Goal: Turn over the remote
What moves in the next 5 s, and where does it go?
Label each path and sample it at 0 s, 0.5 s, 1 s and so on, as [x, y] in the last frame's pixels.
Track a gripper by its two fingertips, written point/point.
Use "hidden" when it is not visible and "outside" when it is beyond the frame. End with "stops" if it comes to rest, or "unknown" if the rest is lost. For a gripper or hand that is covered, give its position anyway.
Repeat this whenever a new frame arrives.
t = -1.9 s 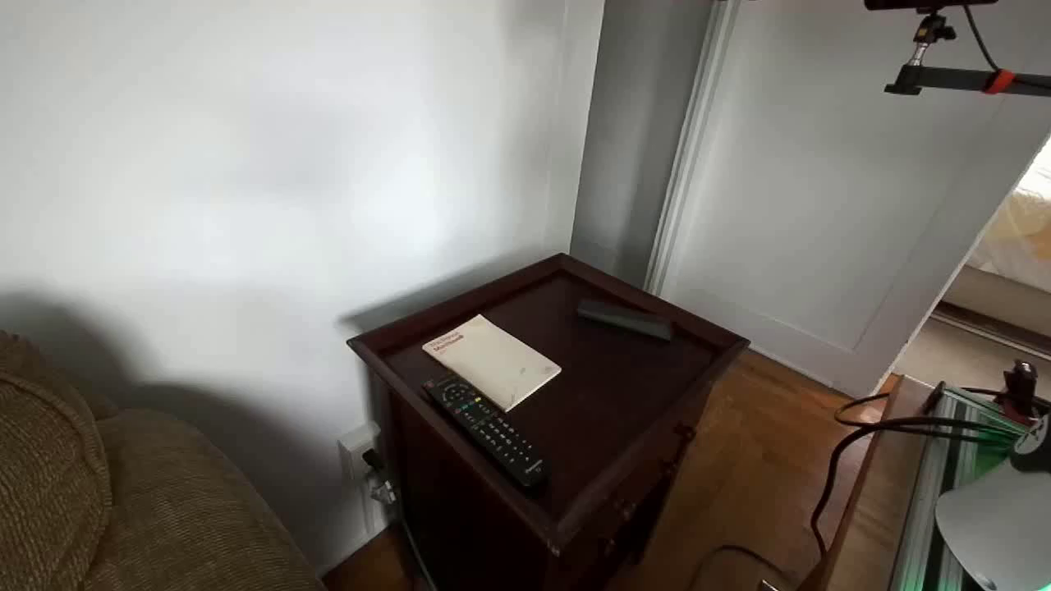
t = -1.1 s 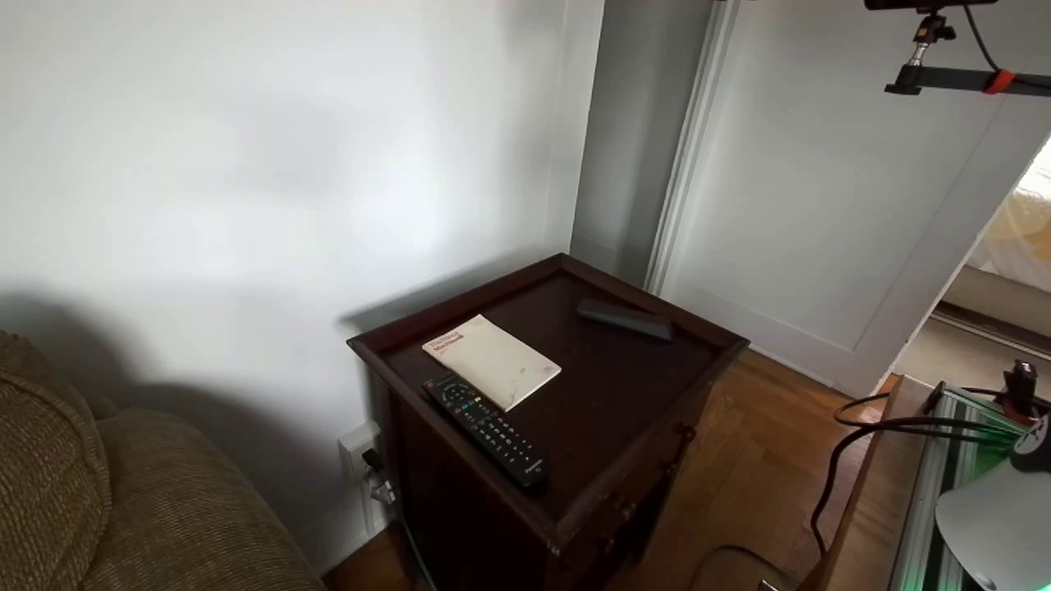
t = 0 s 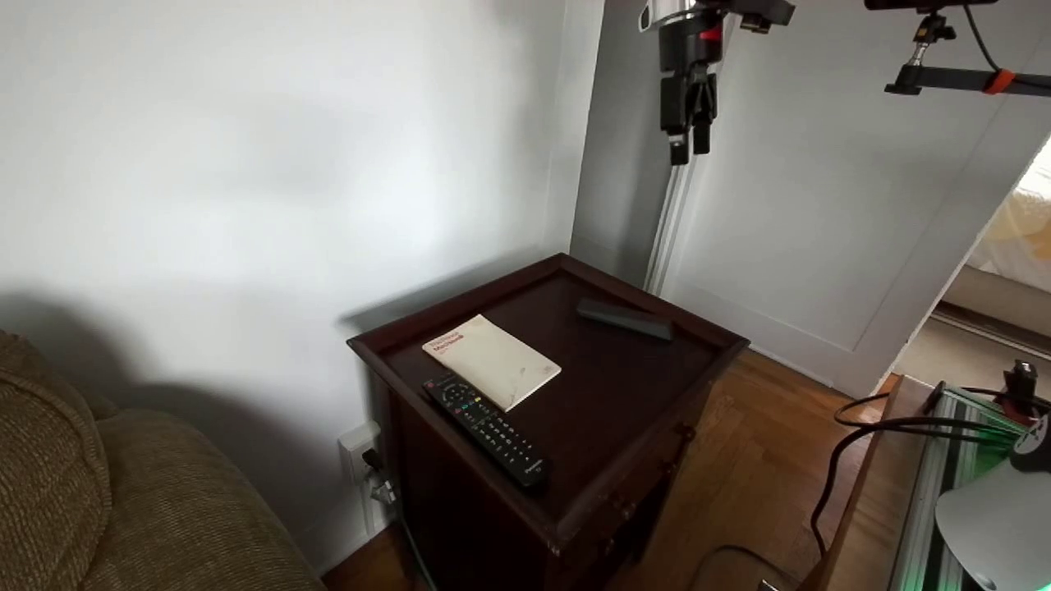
slim dark gray remote: [624, 318] [624, 318] [624, 318] [624, 318] [624, 318] [624, 318] [622, 317] [618, 314] [614, 311] [580, 305] [544, 300]
gripper: [701, 155]/[682, 165] [664, 188]/[644, 202] [658, 205]/[641, 219] [620, 255]/[610, 272] [615, 283]/[607, 299] [609, 291]/[601, 307] [603, 300]/[593, 317] [600, 304]/[594, 314] [594, 300]/[588, 310] [557, 276]/[552, 287] [519, 273]/[516, 286]

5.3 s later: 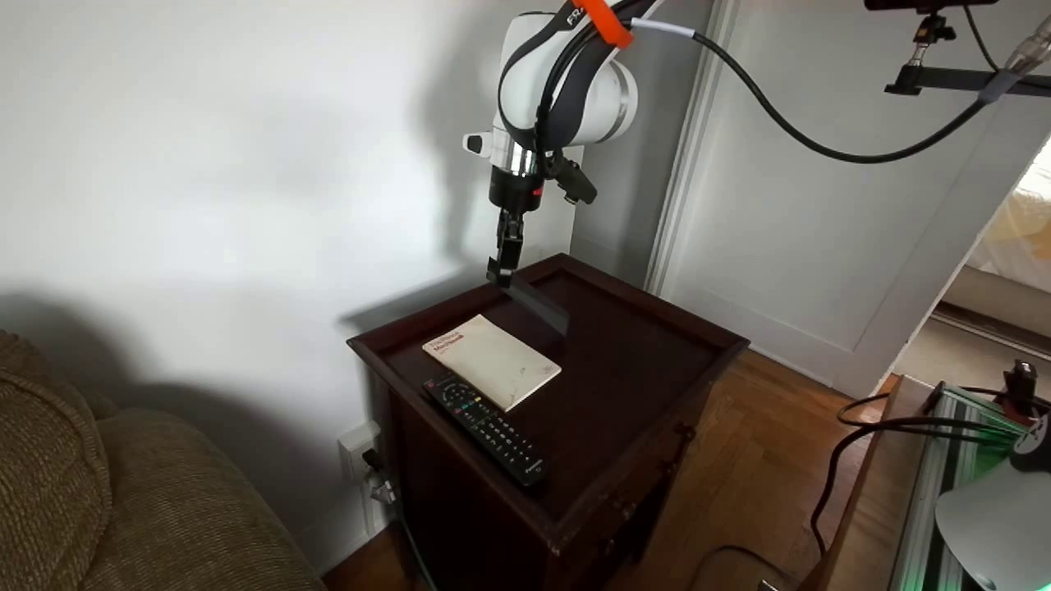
slim dark gray remote: [529, 299] [521, 299] [507, 299] [493, 302] [495, 306] [508, 302] [514, 303] [517, 309] stops
white booklet with red lettering: [491, 361] [491, 361] [491, 361] [491, 361] [493, 361] [508, 354] [517, 353] stops
gripper: [502, 270]/[503, 284] [498, 268]/[506, 279] [482, 268]/[491, 279] [473, 269]/[483, 282] [479, 271]/[490, 282] [489, 268]/[500, 279] [496, 270]/[507, 280] [496, 273]/[508, 281] [507, 271]/[519, 277] stops

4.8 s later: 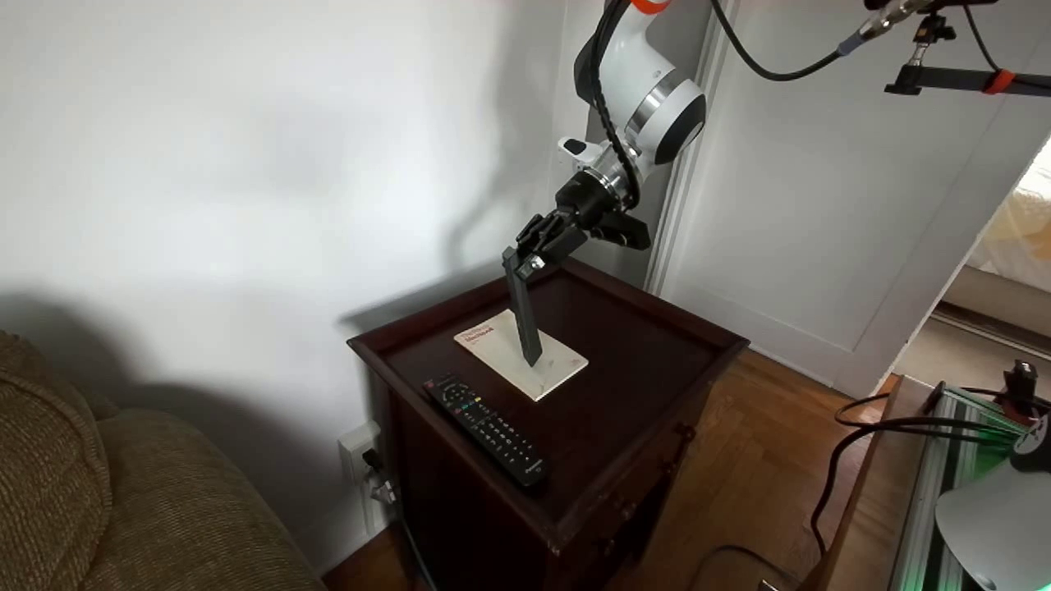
slim dark gray remote: [522, 307] [523, 306] [527, 304] [532, 302] [534, 300] [534, 300] [536, 298] [543, 287] [571, 276] [592, 279] [596, 300]
gripper: [508, 270]/[520, 277] [511, 269]/[522, 276] [512, 269]/[524, 276] [519, 271]/[531, 280] [535, 282]/[553, 299] [539, 287]/[551, 301] [541, 292]/[545, 297] [548, 281]/[552, 286] [572, 266]/[577, 268] [603, 275]/[605, 274] [605, 300]/[605, 298]

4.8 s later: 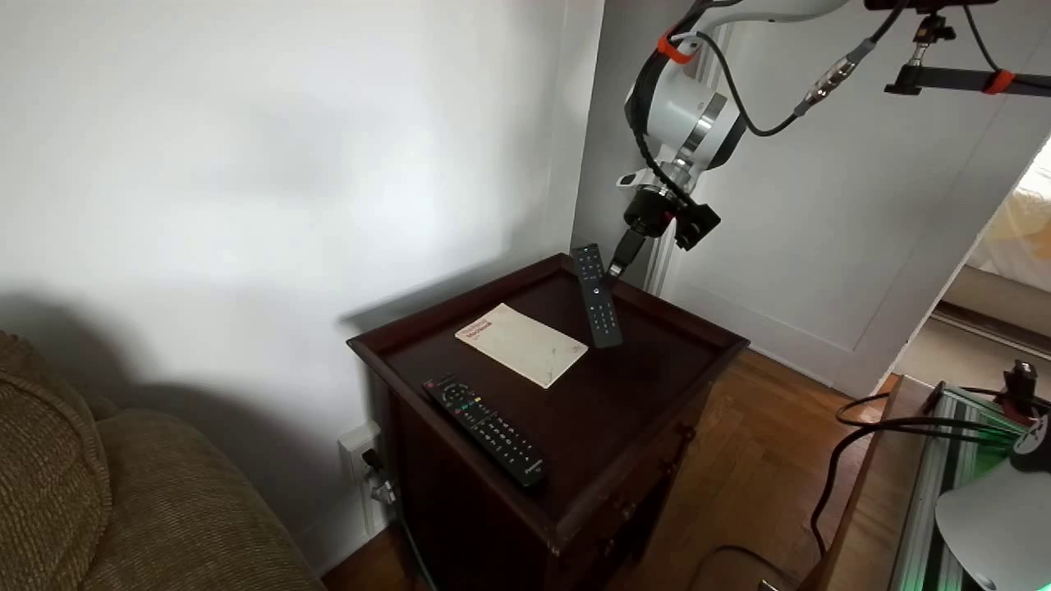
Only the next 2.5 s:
slim dark gray remote: [598, 295] [593, 306] [588, 317] stops
gripper: [606, 293]/[607, 290] [602, 301]/[601, 298] [604, 306]/[601, 301] [603, 297]/[597, 287] [602, 266]/[585, 253] [629, 247]/[599, 240]

